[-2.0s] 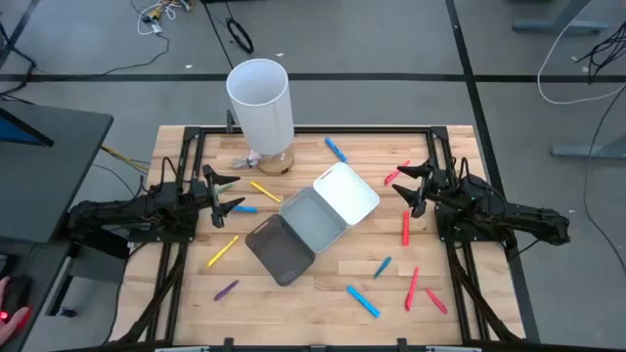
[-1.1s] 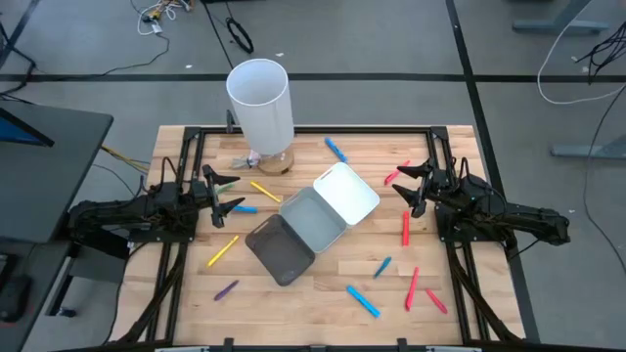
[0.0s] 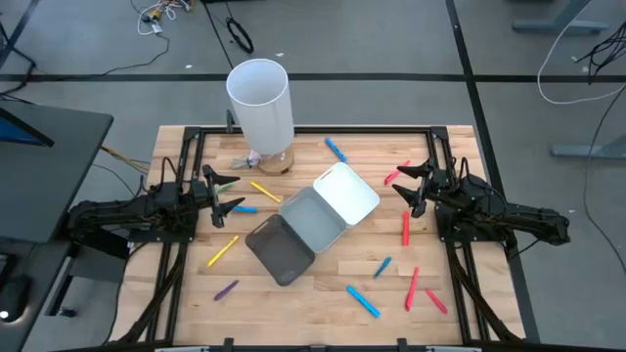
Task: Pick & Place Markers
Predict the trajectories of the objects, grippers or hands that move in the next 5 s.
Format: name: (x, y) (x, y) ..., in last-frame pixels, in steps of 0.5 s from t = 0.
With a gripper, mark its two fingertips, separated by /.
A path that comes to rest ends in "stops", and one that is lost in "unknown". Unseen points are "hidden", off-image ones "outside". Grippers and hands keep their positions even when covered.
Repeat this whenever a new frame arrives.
robot's left gripper: (241, 179)/(245, 199) (241, 179)/(245, 199) (241, 179)/(245, 199) (241, 179)/(245, 199) (240, 179)/(245, 198) (229, 169)/(233, 190) (221, 164)/(224, 184) (228, 160)/(231, 179) (230, 158)/(235, 177) (232, 165)/(236, 185) (226, 173)/(229, 194)

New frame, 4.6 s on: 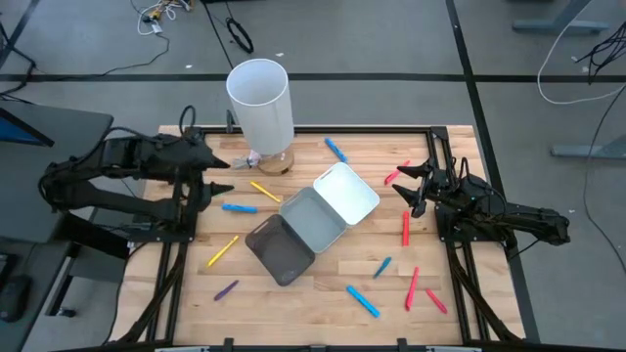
robot's left gripper: (230, 168)/(234, 188) (226, 175)/(229, 196) (224, 181)/(225, 202) (224, 180)/(224, 201) (224, 170)/(220, 191) (226, 167)/(221, 186) (227, 179)/(224, 198) (231, 188)/(228, 207) (234, 193)/(230, 211) (236, 200)/(233, 218) (239, 202)/(235, 219)

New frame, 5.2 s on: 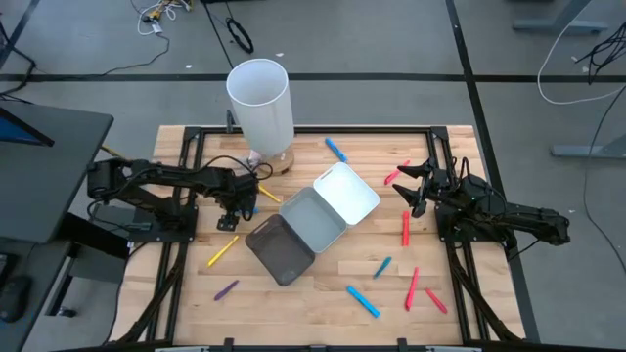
blue marker: (240, 208) (240, 208) (240, 209) (239, 209) (239, 207) (240, 202) (238, 196) (231, 197) (223, 205) (221, 213) (233, 221)
robot's left gripper: (241, 203)/(237, 220) (241, 206)/(238, 220) (240, 209)/(238, 218) (239, 212)/(239, 216) (241, 209)/(241, 213) (241, 200)/(240, 204) (239, 193)/(238, 197) (233, 193)/(232, 197) (225, 202)/(223, 206) (219, 213)/(217, 218) (234, 218)/(230, 223)

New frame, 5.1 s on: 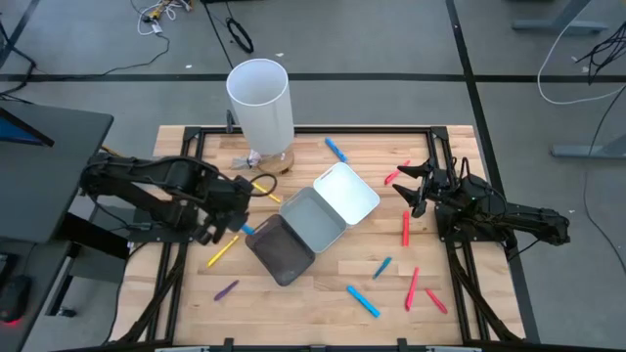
blue marker: (239, 223) (264, 228) (275, 230) (279, 233) (283, 238) (286, 241) (288, 242) stops
robot's left gripper: (238, 219)/(235, 224) (265, 223)/(262, 227) (277, 224)/(273, 228) (277, 229)/(273, 233) (281, 236)/(278, 239) (283, 241)/(280, 244) (284, 243)/(280, 246) (286, 244)/(282, 247) (289, 243)/(282, 249) stops

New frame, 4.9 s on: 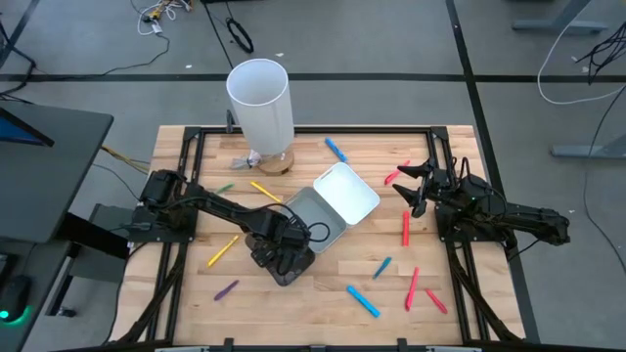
robot's left gripper: (291, 240)/(279, 251) (292, 237)/(281, 249) (288, 227)/(279, 242) (279, 214)/(276, 232) (272, 214)/(279, 228) (261, 215)/(272, 227) (240, 210)/(252, 222) (219, 211)/(231, 223) (205, 212)/(217, 223) (203, 213)/(215, 224) (209, 221)/(221, 232)

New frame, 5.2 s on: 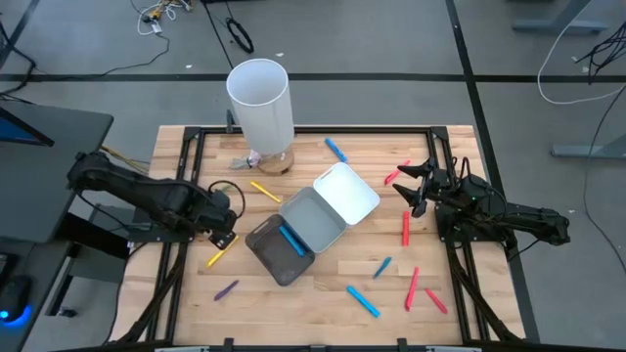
robot's left gripper: (209, 225)/(221, 235) (211, 234)/(223, 243) (215, 240)/(227, 250) (219, 246)/(230, 256) (221, 247)/(230, 256) (224, 250)/(228, 254) (225, 251)/(226, 252) (224, 251)/(226, 252) (219, 249)/(220, 250) (221, 248)/(222, 249) (220, 242)/(220, 244)

